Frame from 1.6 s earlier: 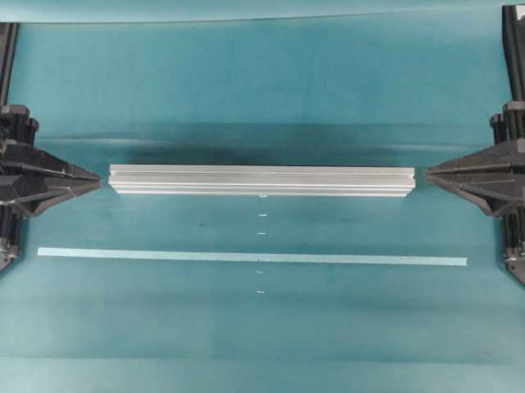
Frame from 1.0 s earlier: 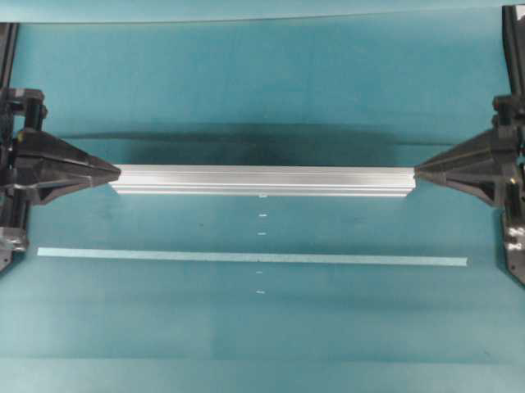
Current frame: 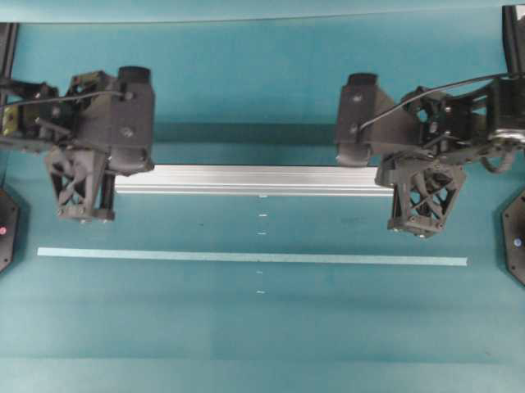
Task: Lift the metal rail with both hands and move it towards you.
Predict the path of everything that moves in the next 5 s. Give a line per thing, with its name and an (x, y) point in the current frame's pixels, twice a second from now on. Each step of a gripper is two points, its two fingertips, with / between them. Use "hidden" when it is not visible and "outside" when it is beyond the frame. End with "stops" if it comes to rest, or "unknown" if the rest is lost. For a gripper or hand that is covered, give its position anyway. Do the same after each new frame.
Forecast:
silver metal rail: (262, 180) (262, 180) (262, 180) (262, 180) (262, 180) (262, 180) (262, 180) (262, 179) (262, 174) (260, 149) (254, 127)
robot's left gripper: (168, 170)/(167, 172) (174, 141)/(168, 197) (180, 149)/(174, 202) (186, 157)/(182, 206) (186, 155)/(184, 202) (182, 160)/(180, 206) (184, 166)/(182, 201) (184, 176)/(183, 192) (180, 174)/(180, 191) (170, 148)/(170, 167) (155, 125)/(155, 147)
robot's right gripper: (376, 191)/(376, 188) (370, 212)/(371, 161) (356, 198)/(354, 145) (356, 214)/(356, 165) (353, 205)/(355, 159) (350, 207)/(353, 161) (353, 207)/(355, 168) (354, 199)/(355, 180) (355, 197)/(356, 177) (364, 178)/(366, 156) (372, 158)/(374, 133)

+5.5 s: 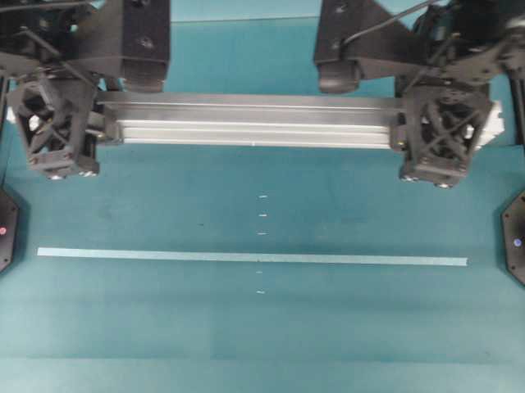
silver metal rail: (254, 120) (253, 130) (251, 134) (265, 148) (273, 174) (270, 207) (267, 219) (264, 230) (261, 240) stops
robot's left gripper: (151, 115)/(151, 141) (157, 129)/(157, 155) (164, 130)/(163, 156) (168, 144)/(167, 168) (173, 174)/(172, 196) (179, 206)/(179, 226) (183, 221)/(183, 240) (181, 225)/(180, 243) (185, 231)/(185, 249) stops
robot's right gripper: (384, 158)/(387, 129) (381, 162)/(383, 132) (383, 165)/(386, 136) (394, 178)/(396, 149) (387, 199)/(389, 172) (380, 229)/(381, 205) (366, 245)/(367, 222) (357, 254)/(359, 233) (357, 262)/(358, 241) stops

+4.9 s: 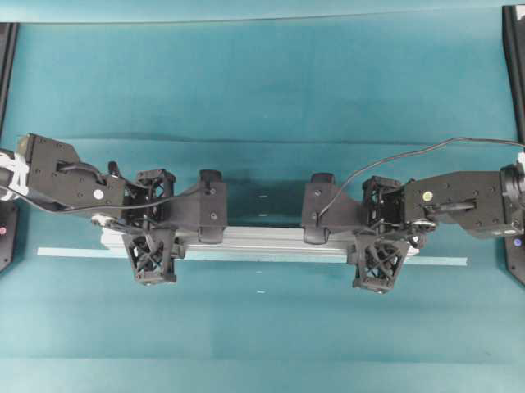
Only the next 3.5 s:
robot's left gripper: (188, 230)/(187, 248) (191, 232)/(191, 249) (193, 232)/(193, 249) (190, 216)/(190, 260) (186, 210)/(185, 260) (183, 189)/(182, 246) (179, 175)/(177, 236) (152, 153)/(147, 222)
robot's right gripper: (354, 261)/(356, 241) (355, 260)/(357, 239) (354, 259)/(356, 239) (351, 265)/(359, 219) (346, 260)/(353, 212) (346, 248)/(353, 195) (366, 236)/(370, 180) (398, 228)/(399, 168)

